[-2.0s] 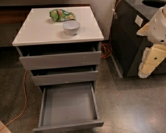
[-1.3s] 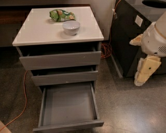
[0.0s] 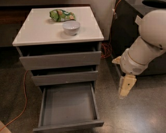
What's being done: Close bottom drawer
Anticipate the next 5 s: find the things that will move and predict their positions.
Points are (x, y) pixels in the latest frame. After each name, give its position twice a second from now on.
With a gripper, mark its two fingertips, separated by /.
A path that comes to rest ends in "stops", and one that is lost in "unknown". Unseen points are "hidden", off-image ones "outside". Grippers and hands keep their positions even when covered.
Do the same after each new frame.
robot gripper: (112, 62)/(121, 98) (104, 69)/(112, 102) (95, 76)/(103, 107) (88, 94)/(92, 108) (84, 107)/(86, 109) (82, 113)/(84, 115) (83, 114)/(85, 116) (87, 116)/(88, 118) (90, 119)/(91, 121) (91, 123)/(92, 125) (92, 126)/(93, 128)

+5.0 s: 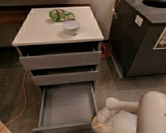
grey wooden drawer: (68, 107) (68, 107) (68, 107) (68, 107) (68, 106) (68, 104) (68, 102) (68, 100) (68, 99) (67, 97) (67, 95)
robot gripper: (92, 126)/(93, 128) (91, 129)/(93, 131) (91, 130)/(93, 131) (91, 129)/(92, 131) (91, 127)/(92, 128) (90, 124)/(91, 126) (90, 121)/(91, 123) (89, 117)/(90, 119) (89, 115)/(90, 116) (89, 113)/(90, 115) (87, 110)/(88, 111)

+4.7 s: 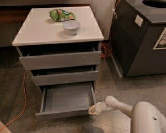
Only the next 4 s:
grey wooden drawer: (67, 97) (67, 94) (67, 93) (67, 91) (67, 89) (67, 88) (67, 87) (67, 86) (67, 84)
robot gripper: (88, 112)/(89, 114) (87, 109)/(88, 110) (86, 106)/(87, 108) (84, 104)/(85, 106) (84, 101)/(84, 103) (83, 99)/(84, 101) (83, 97)/(84, 99) (83, 95)/(84, 96) (84, 92)/(84, 94)

